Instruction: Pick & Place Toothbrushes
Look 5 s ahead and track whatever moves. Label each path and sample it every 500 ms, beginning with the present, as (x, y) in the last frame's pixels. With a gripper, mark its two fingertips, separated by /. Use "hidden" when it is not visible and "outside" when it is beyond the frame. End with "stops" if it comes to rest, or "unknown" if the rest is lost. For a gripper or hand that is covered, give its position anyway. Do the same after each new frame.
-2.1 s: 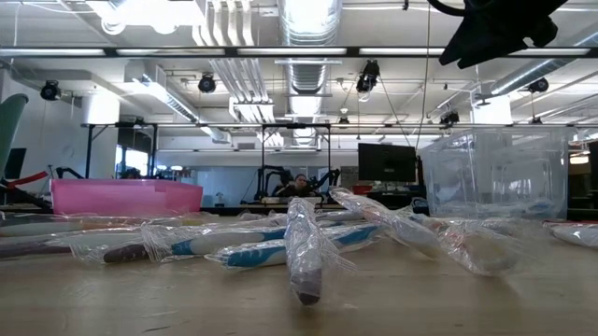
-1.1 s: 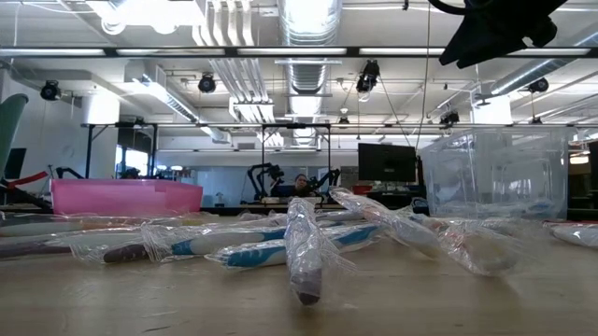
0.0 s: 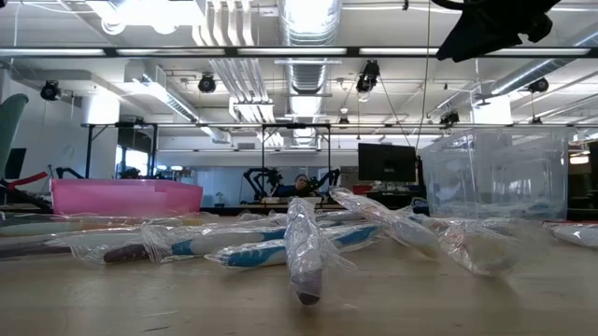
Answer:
robot's left gripper: outside outside (217, 5)/(219, 3) outside outside stops
robot's right gripper: (439, 57)/(453, 60) (439, 42)/(447, 51) (529, 3)/(531, 31) outside outside outside outside outside outside outside outside

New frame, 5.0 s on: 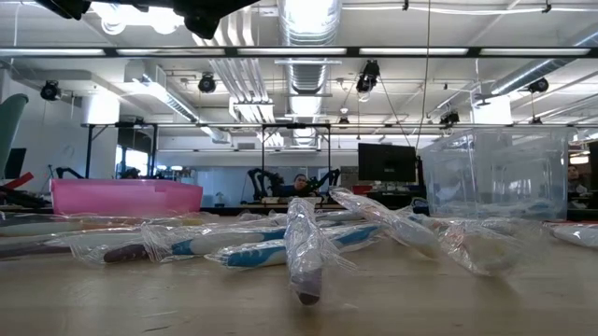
green toothbrush in plastic wrap: hidden hidden hidden hidden hidden hidden hidden (460, 25) (369, 22) (312, 20) (308, 18)

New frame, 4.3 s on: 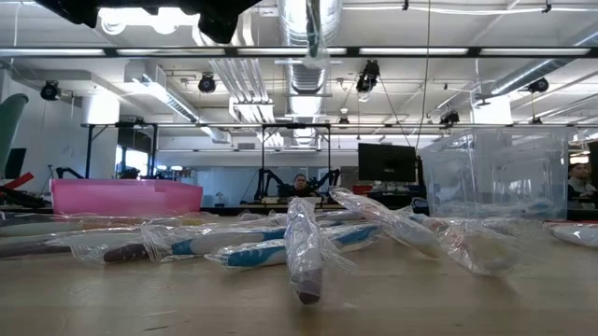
green toothbrush in plastic wrap: (314, 21) (310, 19) (305, 17) (292, 16) (276, 15) hidden hidden hidden hidden hidden hidden
robot's right gripper: outside outside outside outside outside/(387, 6) (405, 60)/(416, 63) (426, 76)/(437, 79) (428, 76)/(439, 80) (431, 83)/(441, 87) (433, 89)/(444, 92) (432, 89)/(444, 92)

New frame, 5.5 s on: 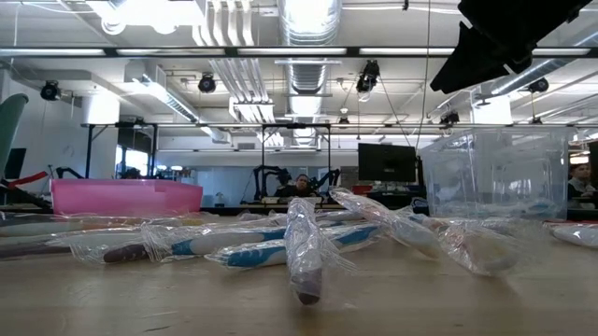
robot's right gripper: (433, 89)/(443, 92) (433, 89)/(444, 92) (432, 88)/(444, 92) (433, 88)/(443, 91) (431, 86)/(443, 90) (421, 69)/(435, 77) (468, 23)/(472, 46) outside outside outside outside

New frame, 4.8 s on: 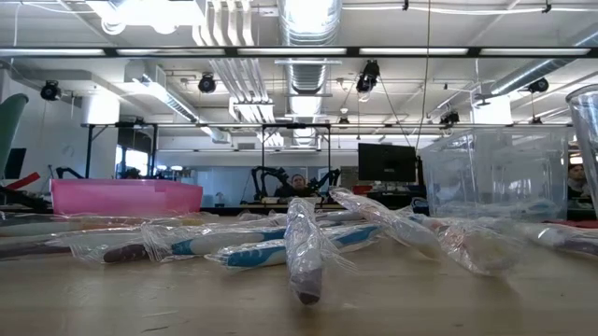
clear plastic cup: (590, 145) (590, 145) (590, 145) (590, 145) (590, 145) (590, 145) (588, 143) (586, 140) (587, 125) (583, 112) (582, 122)

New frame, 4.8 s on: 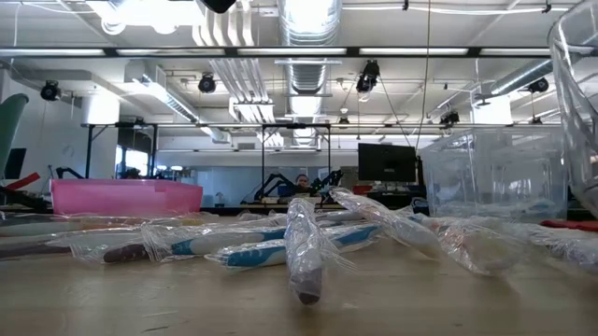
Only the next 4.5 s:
clear plastic cup: (580, 105) (584, 147) stops

